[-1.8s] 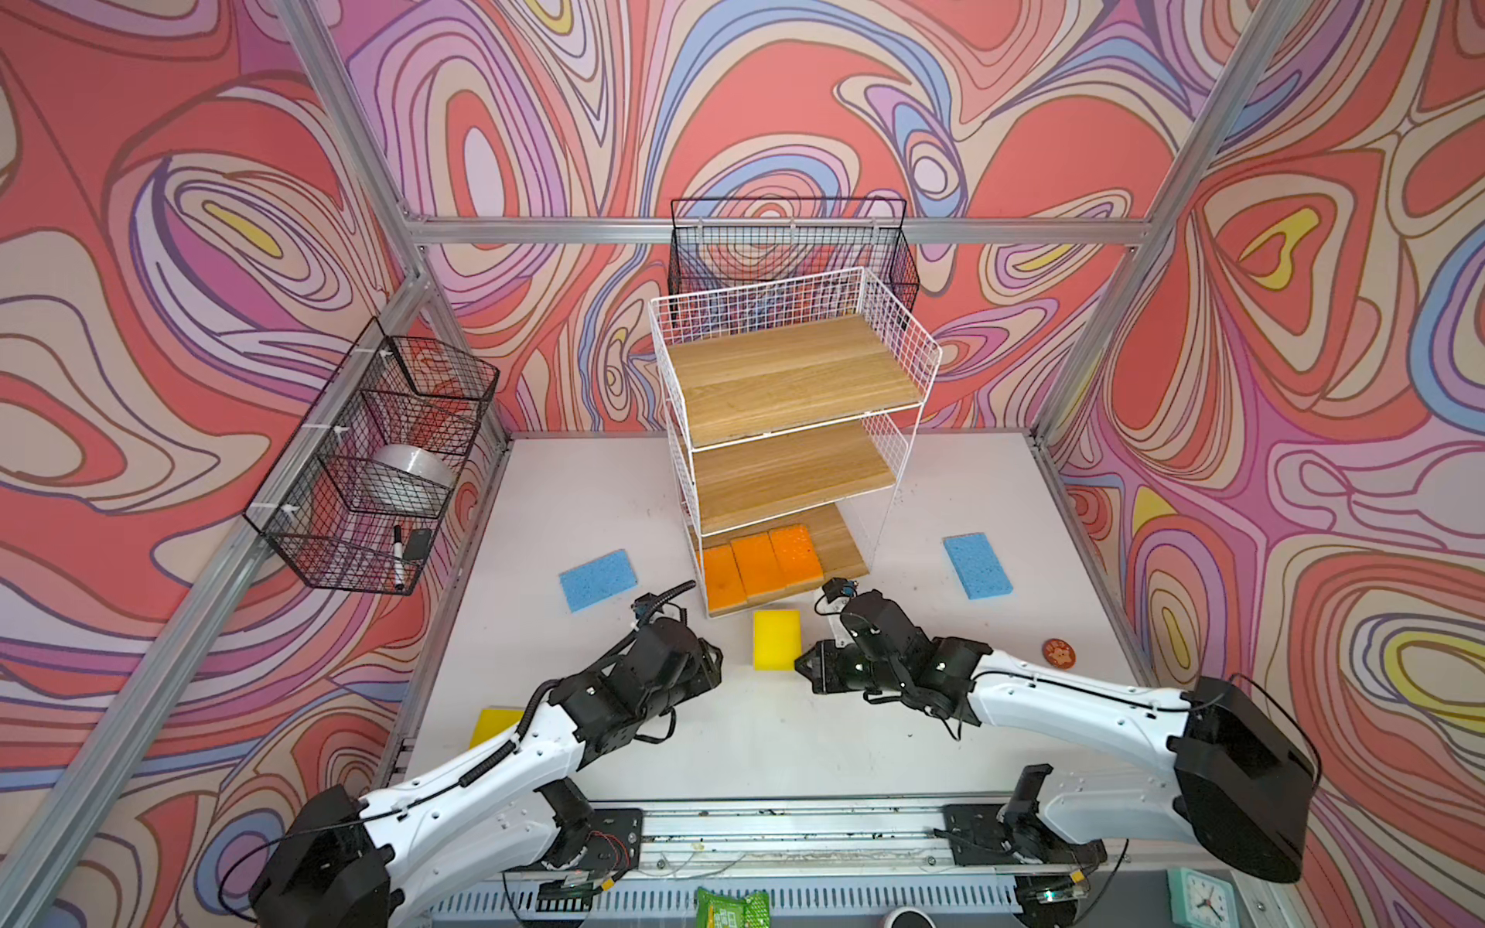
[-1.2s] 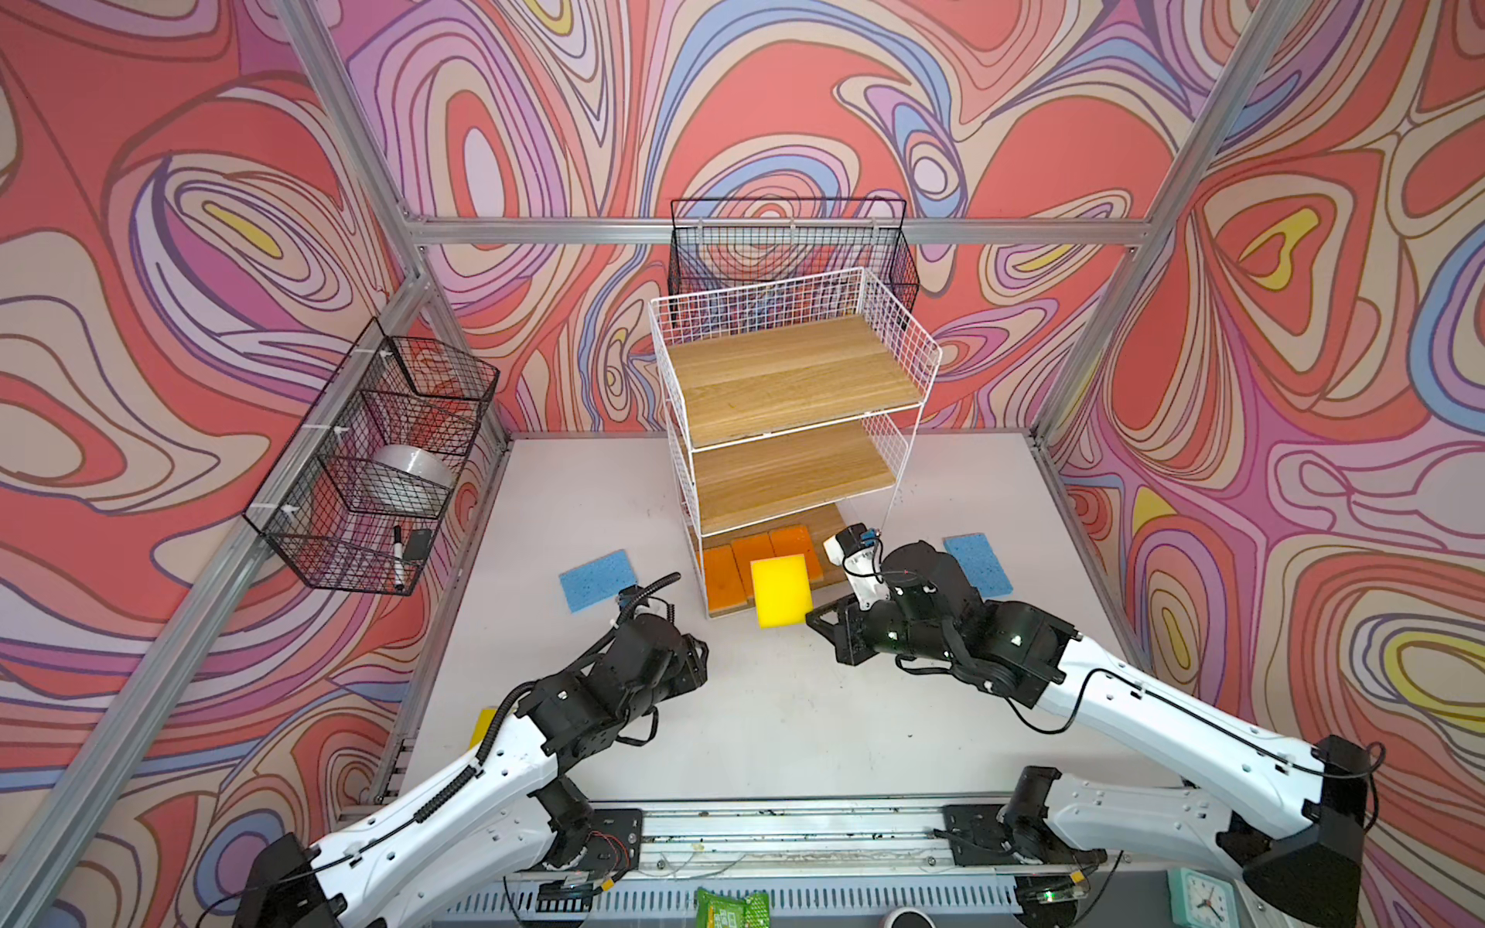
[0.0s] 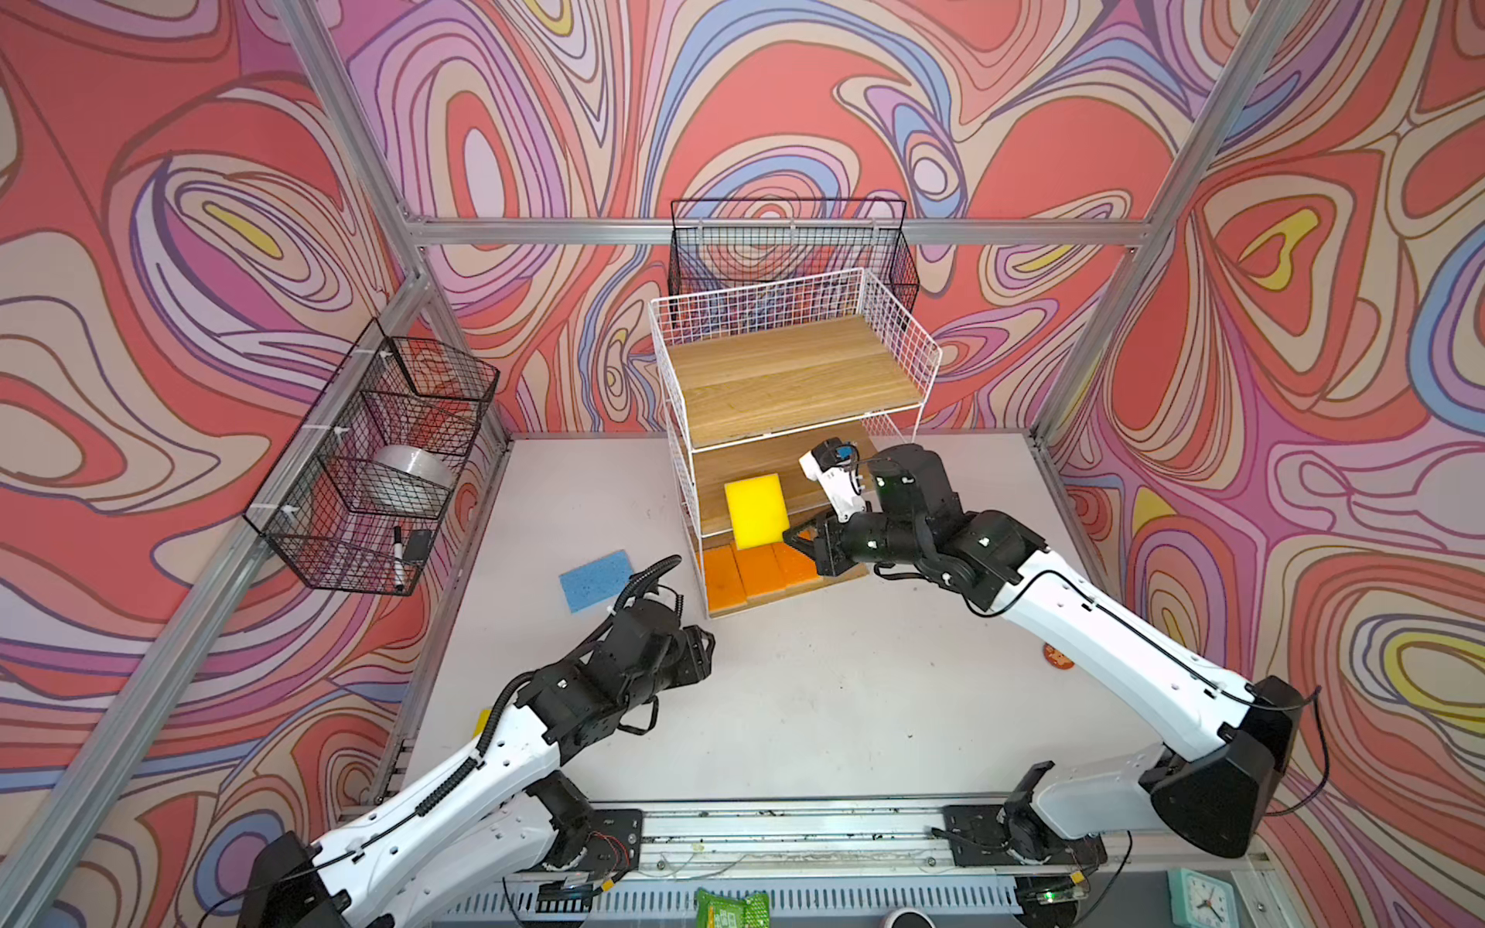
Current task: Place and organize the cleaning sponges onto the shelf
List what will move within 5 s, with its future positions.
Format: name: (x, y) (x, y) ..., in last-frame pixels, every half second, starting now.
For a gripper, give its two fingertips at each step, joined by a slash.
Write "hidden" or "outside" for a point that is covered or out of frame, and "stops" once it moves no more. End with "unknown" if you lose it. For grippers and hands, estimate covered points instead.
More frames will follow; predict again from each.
yellow sponge: (756, 510) (736, 503) (731, 494) stops
robot's left gripper: (682, 646)/(713, 639) (678, 648)/(709, 642) (680, 648)/(711, 642) (679, 648)/(710, 641) (678, 647)/(709, 640) (678, 648)/(709, 641) (678, 648)/(709, 641) (677, 648)/(708, 641) (676, 649)/(707, 642) (657, 651)/(695, 641) (584, 668)/(642, 638)
robot's right gripper: (785, 536)/(785, 536) (762, 525)/(762, 525) (757, 519)/(757, 519) (753, 518)/(753, 518) (743, 520)/(761, 514) (743, 519)/(762, 512) (753, 524)/(756, 522) (751, 523)/(751, 523) (747, 521)/(747, 521) (742, 525)/(743, 525) (762, 574)/(774, 564)

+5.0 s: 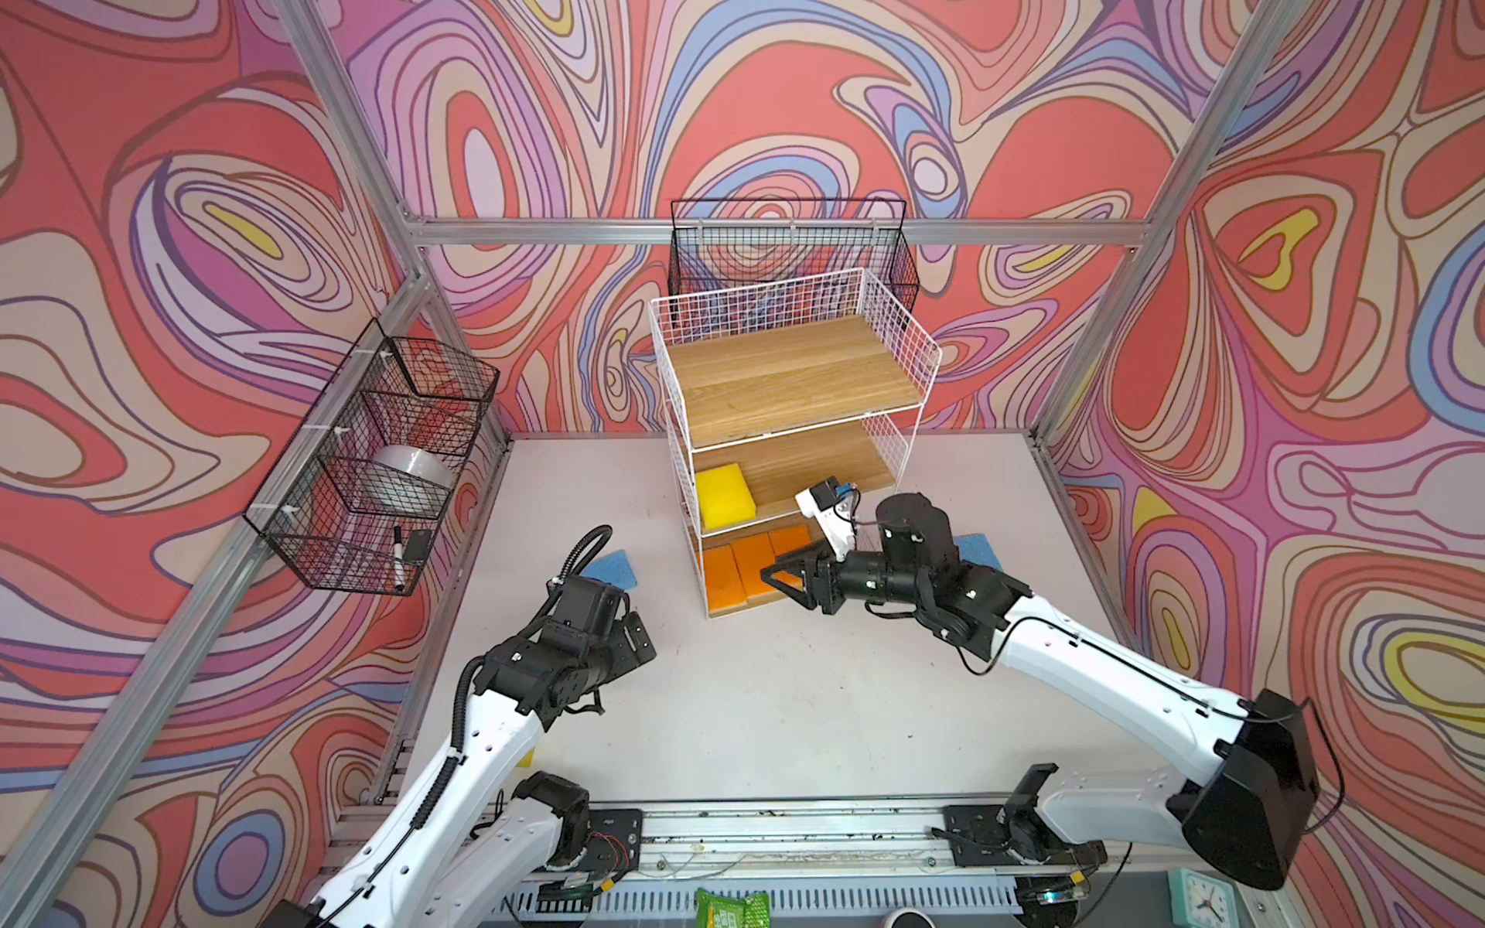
yellow sponge: (504, 738) (508, 735) (513, 732) (517, 728) (544, 696) (638, 677) (722, 684) stops
robot's left gripper: (584, 668)/(642, 638) (539, 688)/(584, 645) (512, 719)/(549, 670) (521, 719)/(544, 683) (541, 689)/(542, 688) (653, 677)/(654, 676) (743, 685)/(746, 684) (732, 674)/(788, 657) (679, 665)/(738, 648) (627, 694)/(683, 670) (621, 706)/(677, 682)
robot's right gripper: (762, 574)/(774, 564) (778, 631)/(796, 619) (778, 639)/(796, 627) (771, 637)/(789, 626) (770, 632)/(789, 622) (803, 634)/(823, 632) (821, 637)/(844, 640) (822, 642)/(846, 645) (775, 655)/(801, 652) (745, 674)/(763, 670) (744, 686)/(757, 683)

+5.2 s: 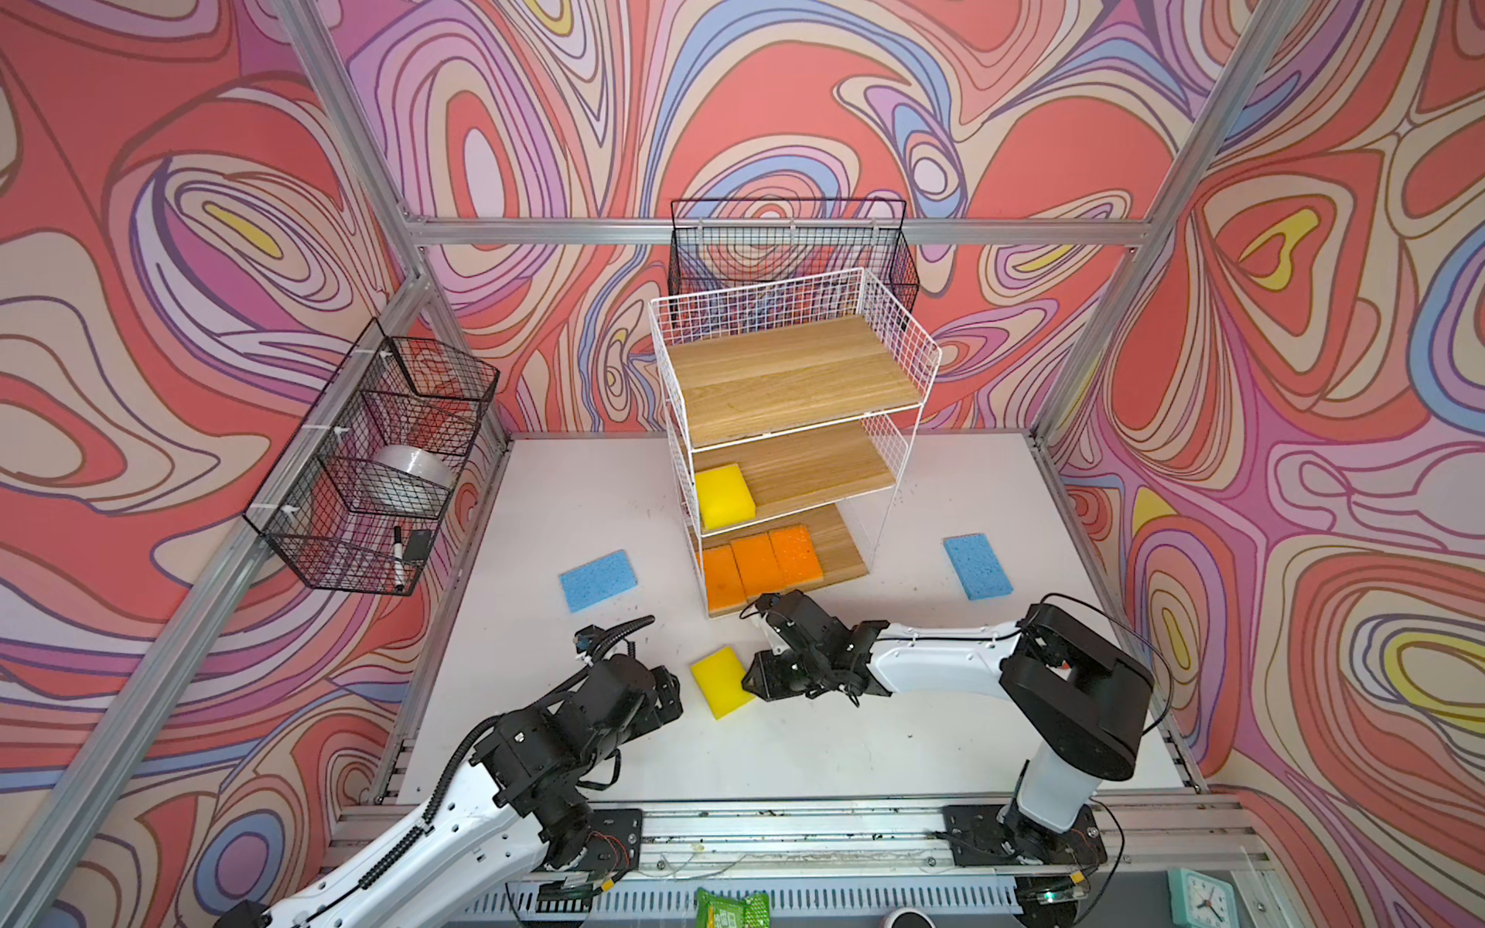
yellow sponge: (722, 682) (726, 675) (759, 638) (790, 588) (801, 541) (790, 509) (783, 494) (780, 478) stops
robot's left gripper: (621, 707)/(676, 682) (618, 708)/(674, 683) (623, 683)/(682, 664) (621, 663)/(683, 648) stops
robot's right gripper: (744, 685)/(751, 684) (750, 677)/(750, 677) (781, 647)/(781, 647) (828, 602)/(828, 602) (833, 549)/(833, 549) (815, 521)/(815, 521) (807, 504)/(807, 504) (804, 491)/(804, 491) (800, 494)/(800, 494) stops

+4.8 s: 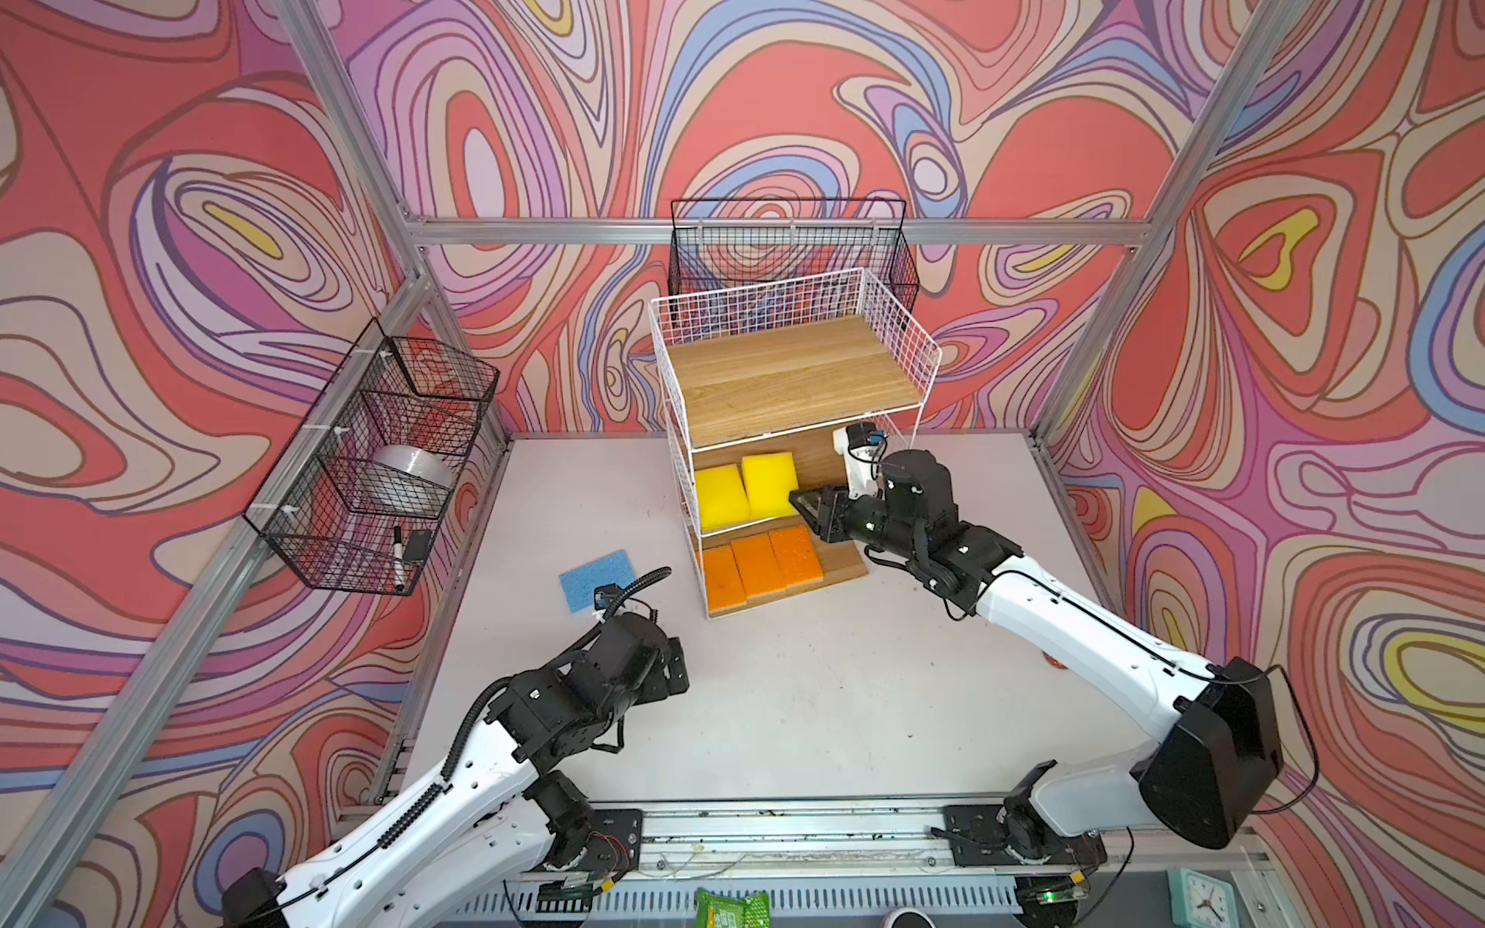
robot's left gripper: (619, 665)/(681, 652) (619, 665)/(681, 652) (620, 665)/(682, 653) (620, 666)/(682, 653) (621, 664)/(683, 652) (620, 664)/(682, 651) (617, 662)/(679, 649) (596, 653)/(647, 634) (593, 654)/(635, 634) (584, 644)/(635, 617) (564, 620)/(607, 591)
robot's right gripper: (791, 495)/(803, 494) (785, 495)/(811, 492) (778, 499)/(808, 492) (772, 508)/(801, 495) (765, 508)/(794, 495) (761, 505)/(790, 492) (768, 503)/(802, 486) (808, 519)/(842, 498) (836, 586)/(867, 570) (830, 629)/(866, 621) (820, 633)/(856, 626)

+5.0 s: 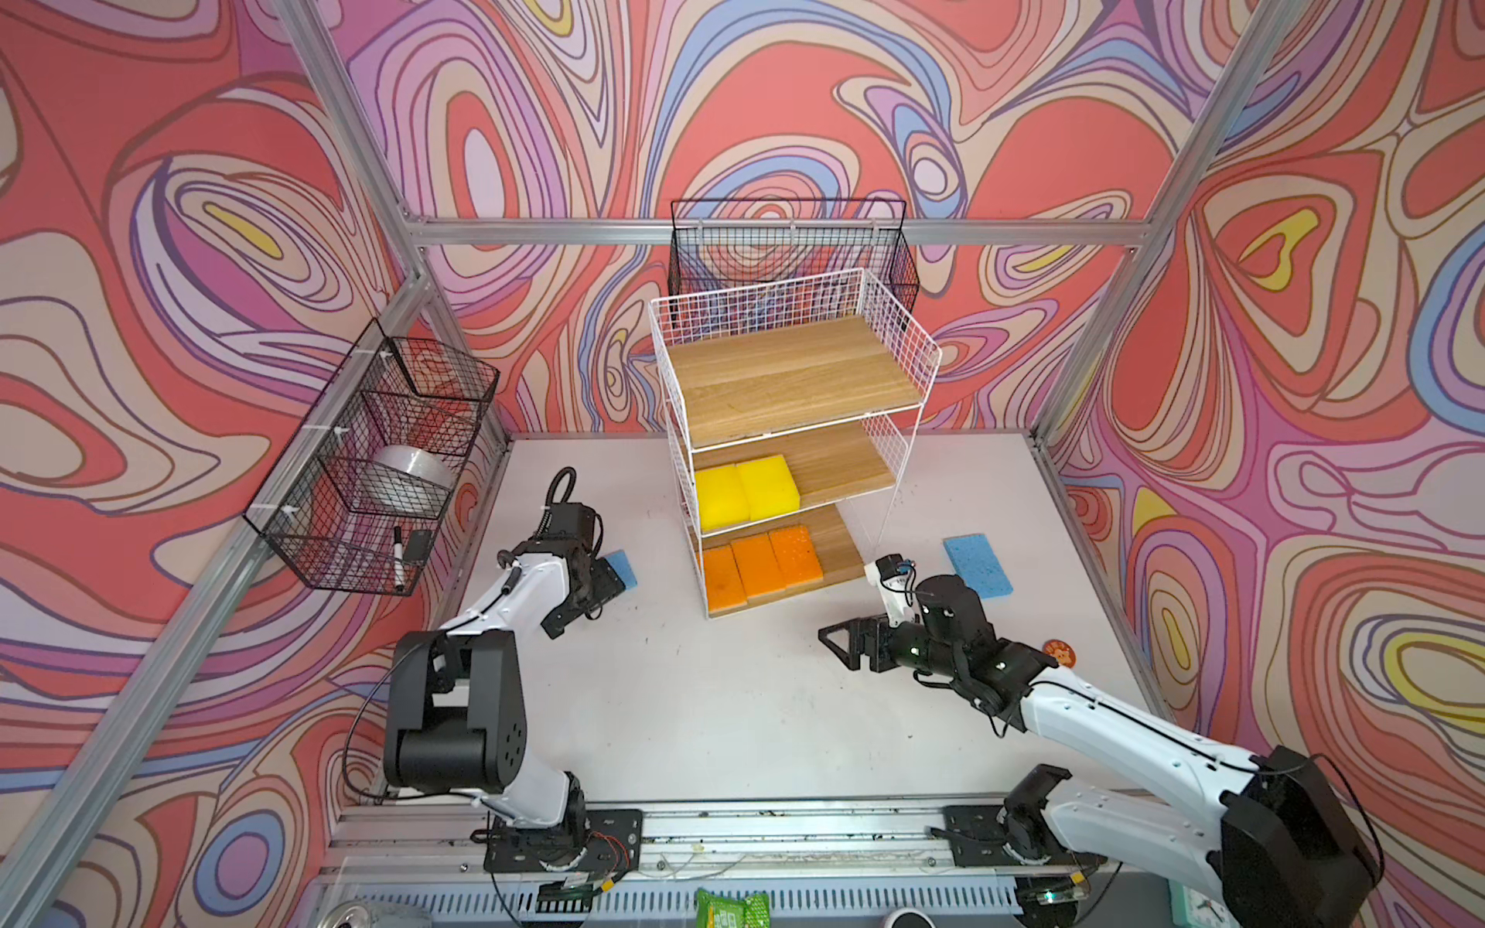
blue sponge: (599, 580) (599, 580) (599, 580) (601, 580) (605, 587) (610, 594) (617, 602) (628, 616) (694, 665) (751, 690) (775, 684)
robot's left gripper: (564, 620)/(607, 591) (559, 595)/(588, 573) (562, 597)/(582, 582) (573, 595)/(588, 583) (582, 595)/(584, 593) (588, 601)/(589, 600) (592, 614)/(595, 611) (599, 622)/(600, 622) (662, 661)/(663, 660) (724, 679)/(725, 679) (727, 668)/(761, 664)

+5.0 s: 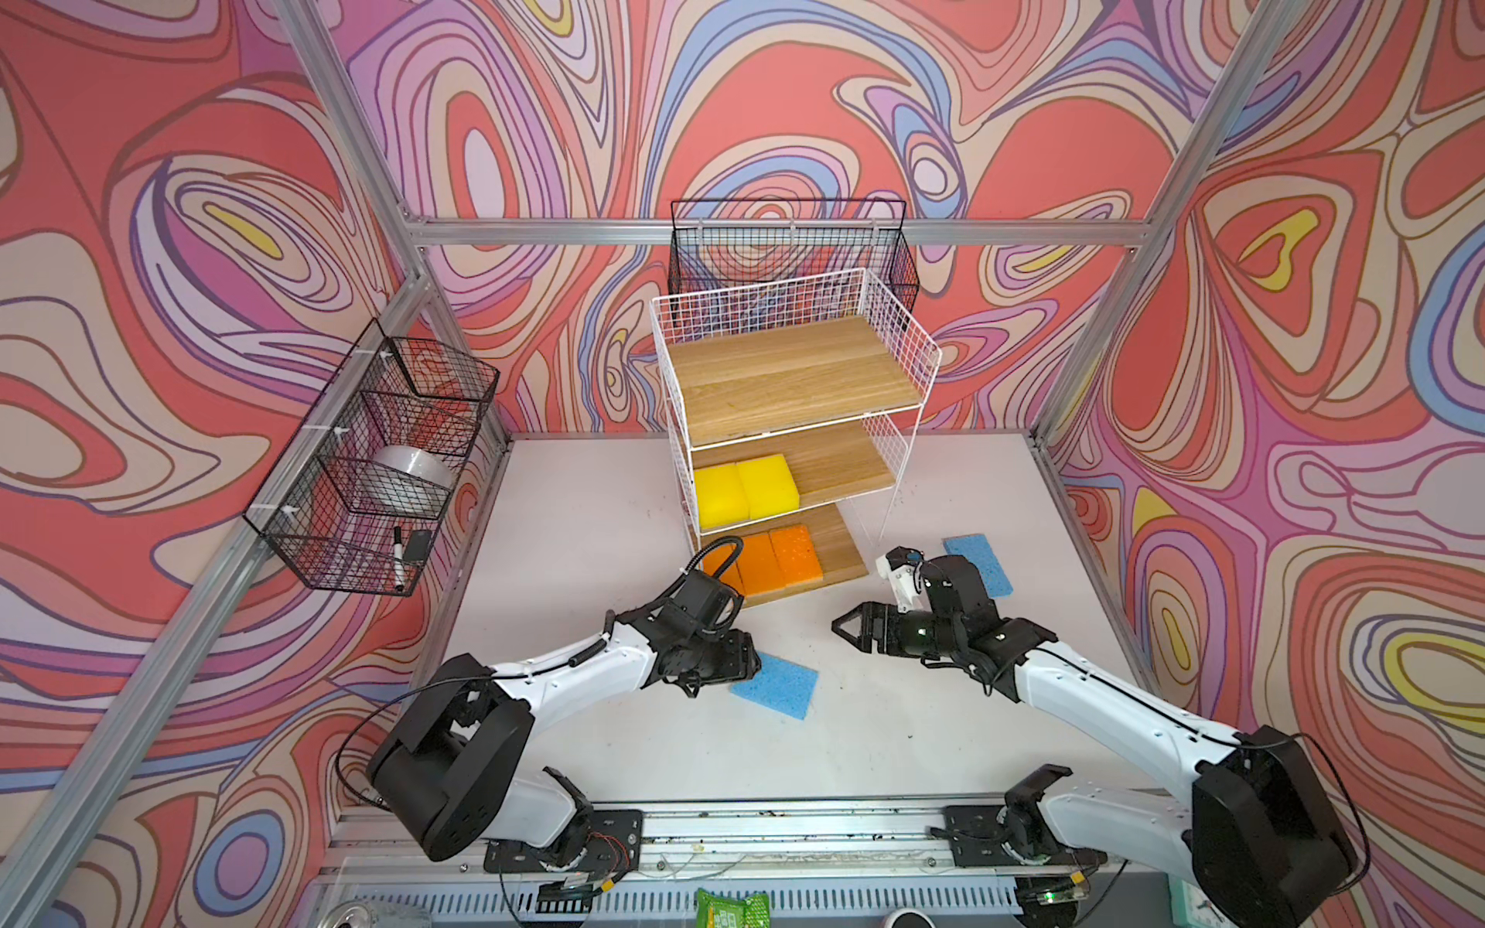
robot's left gripper: (728, 669)/(760, 665) (713, 664)/(747, 660) (702, 676)/(736, 673) (699, 674)/(733, 671) (689, 679)/(724, 676) (687, 681)/(722, 677) (685, 684)/(721, 681) (676, 680)/(712, 677) stops
robot's right gripper: (834, 625)/(864, 630) (825, 639)/(841, 641) (804, 663)/(822, 665) (796, 677)/(813, 677) (780, 698)/(796, 696) (776, 691)/(790, 689) (778, 693)/(783, 692) (783, 678)/(783, 678) (800, 670)/(803, 669) (792, 693)/(809, 687) (777, 698)/(795, 691)

